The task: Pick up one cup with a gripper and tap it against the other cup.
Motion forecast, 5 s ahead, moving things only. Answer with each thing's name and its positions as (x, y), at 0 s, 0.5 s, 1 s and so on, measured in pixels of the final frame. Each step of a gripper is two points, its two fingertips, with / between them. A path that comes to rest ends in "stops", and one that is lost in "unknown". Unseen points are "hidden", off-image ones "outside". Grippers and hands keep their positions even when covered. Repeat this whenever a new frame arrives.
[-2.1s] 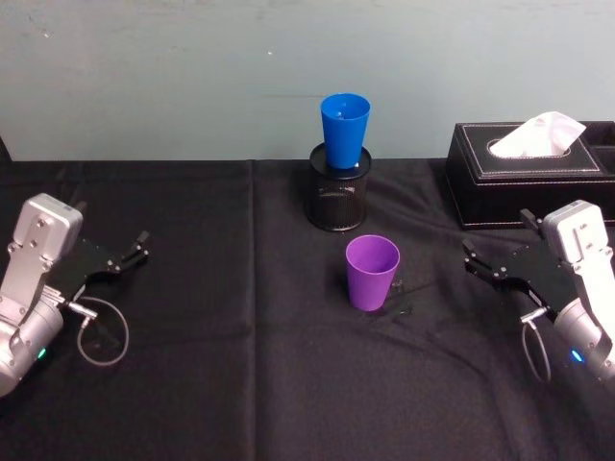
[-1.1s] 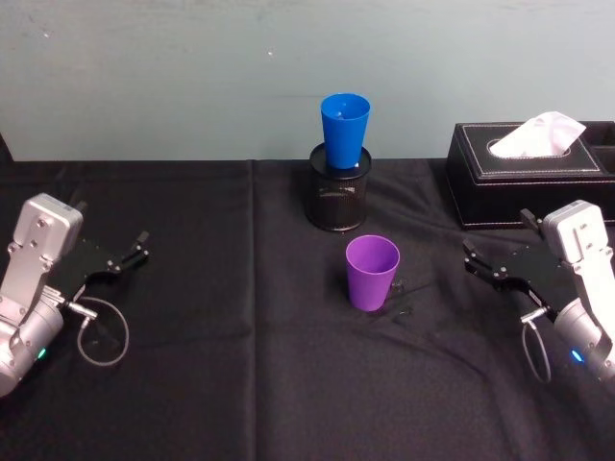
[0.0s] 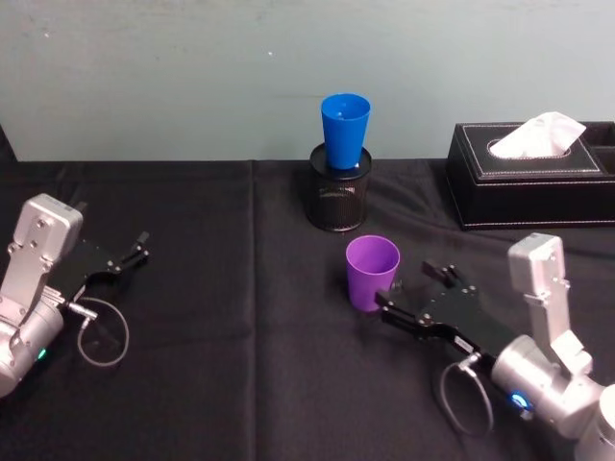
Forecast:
purple cup: (371, 273) (371, 273) (372, 272) (375, 263) (377, 247) (379, 231) (381, 222) stops
robot's right gripper: (377, 293)/(423, 264) (348, 279)/(394, 248) (341, 270)/(387, 242) (348, 257)/(384, 236) (352, 218)/(389, 192) stops

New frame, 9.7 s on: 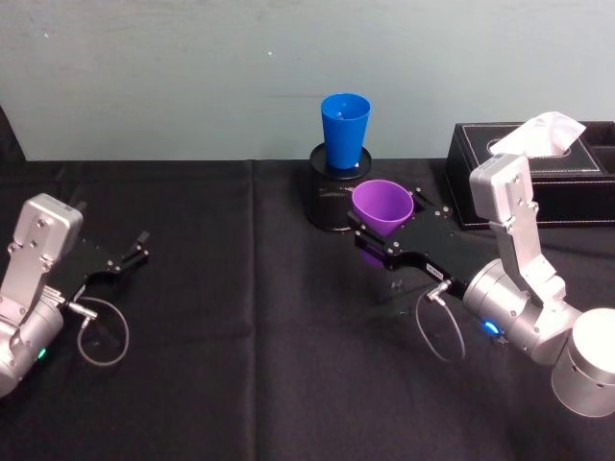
purple cup: (381, 222) (379, 220) (370, 201) (357, 174) (353, 160) stops
robot's right gripper: (353, 216)/(390, 190) (353, 216)/(390, 190) (343, 198)/(380, 174) (330, 162)/(366, 142) (327, 149)/(362, 133) stops

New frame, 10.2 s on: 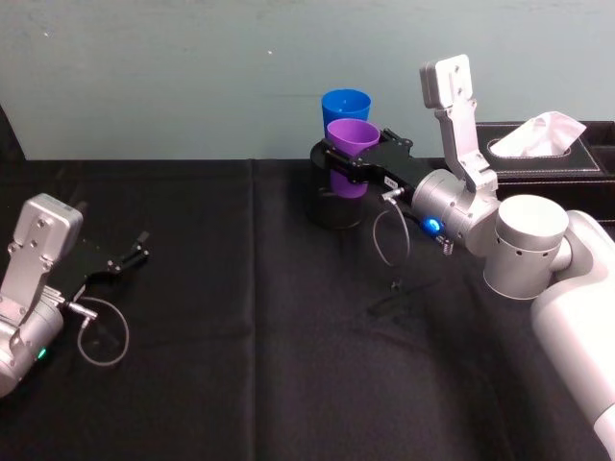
purple cup: (351, 157) (351, 157) (351, 157) (351, 157) (351, 157) (351, 157) (351, 157) (352, 158) (358, 170) (369, 199) (371, 222)
robot's right gripper: (326, 145)/(362, 131) (326, 145)/(362, 131) (326, 145)/(362, 131) (326, 145)/(362, 131) (326, 145)/(362, 131) (326, 145)/(362, 131) (326, 145)/(362, 131) (326, 145)/(362, 131) (333, 161)/(369, 146) (344, 191)/(381, 172) (343, 213)/(381, 191)

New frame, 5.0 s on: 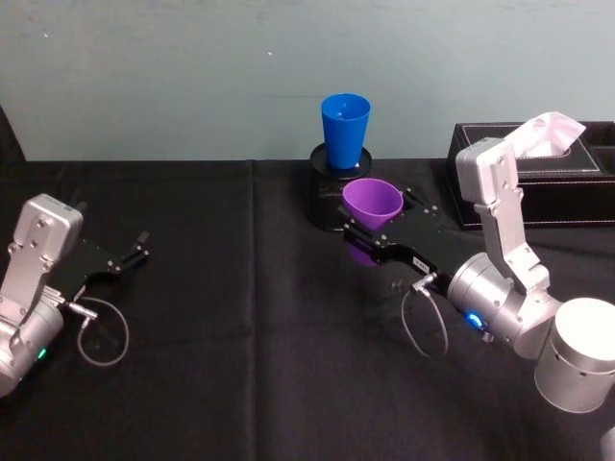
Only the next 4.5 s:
purple cup: (371, 220) (375, 245) (365, 266) (360, 268) stops
robot's right gripper: (343, 212)/(381, 190) (347, 238)/(385, 216) (339, 259)/(376, 239) (335, 260)/(371, 241) (338, 248)/(389, 222) (402, 194)/(461, 173) (417, 207)/(474, 186) (429, 214)/(485, 193) stops

